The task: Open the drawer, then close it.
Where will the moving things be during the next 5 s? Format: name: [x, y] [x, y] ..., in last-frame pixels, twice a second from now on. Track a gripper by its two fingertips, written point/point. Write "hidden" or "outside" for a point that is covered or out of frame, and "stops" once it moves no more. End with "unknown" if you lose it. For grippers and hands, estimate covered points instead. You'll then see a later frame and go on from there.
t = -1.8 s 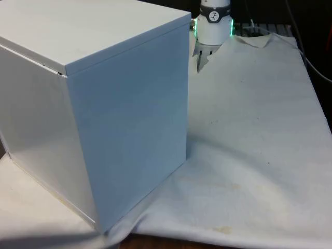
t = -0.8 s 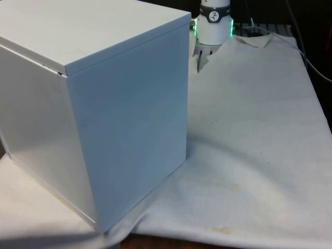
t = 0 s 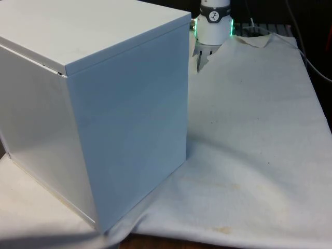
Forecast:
black robot gripper: outside outside outside outside [171, 8]/[193, 13] [162, 9]/[184, 15] [156, 10]/[178, 16] [151, 10]/[173, 16] [147, 10]/[170, 16] [144, 10]/[167, 16] [142, 10]/[164, 15]

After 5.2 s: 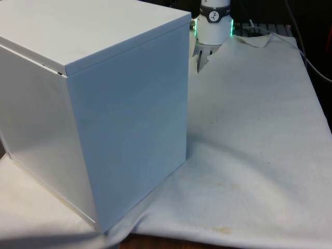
black robot gripper: [141, 9]/[163, 15] [139, 9]/[161, 15] [137, 8]/[159, 14] [140, 9]/[153, 12] [143, 10]/[148, 11] [145, 10]/[148, 11] [145, 10]/[148, 11] [147, 9]/[150, 10] [149, 8]/[153, 9] [152, 7]/[156, 8] [157, 7]/[161, 8]

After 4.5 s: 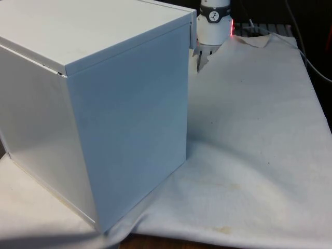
white metal drawer: [116, 37] [122, 36] [127, 36] [137, 32] [149, 27] [162, 22] [165, 20] [166, 21] stops
black robot gripper: [152, 7]/[156, 8] [157, 7]/[161, 8] [162, 7]/[166, 8] outside outside outside outside outside outside outside outside

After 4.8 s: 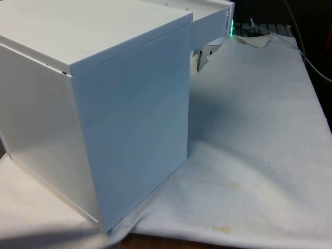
white metal drawer: [168, 21] [166, 27] [165, 33] [164, 37] stops
black robot gripper: outside outside outside [186, 12]/[209, 15] [199, 14]/[216, 17] [207, 21]/[216, 24] [207, 25]/[214, 27] [207, 28]/[211, 29] [202, 28]/[206, 29] [196, 28]/[200, 29] [191, 27]/[195, 29]

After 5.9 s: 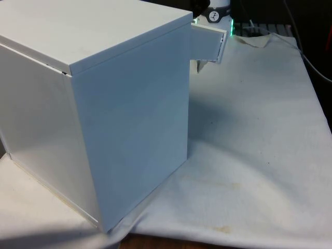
white metal drawer: [164, 37] [164, 37] [164, 36] [162, 33] [158, 31] [154, 29] [150, 27] [146, 28] [140, 30] [134, 33] [129, 36]
black robot gripper: [183, 24]/[186, 26] [179, 23]/[183, 24] [177, 20]/[181, 22] [176, 16]/[180, 18] [176, 12]/[179, 13] [175, 8]/[178, 10] [174, 5]/[177, 6] [171, 4]/[174, 6] [166, 5]/[170, 7] [162, 7]/[166, 8] [158, 8]/[162, 10]

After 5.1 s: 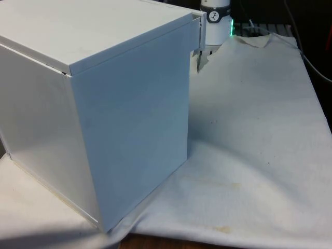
white metal drawer: [128, 36] [121, 39] [114, 41] hidden hidden hidden hidden hidden hidden hidden hidden
black robot gripper: [157, 9]/[161, 10] [151, 10]/[155, 12] [147, 11]/[150, 13] [143, 11]/[147, 13] [142, 11]/[145, 13] [141, 11]/[145, 13] [143, 10]/[146, 12] [147, 7]/[151, 9] [150, 5]/[154, 6] outside outside

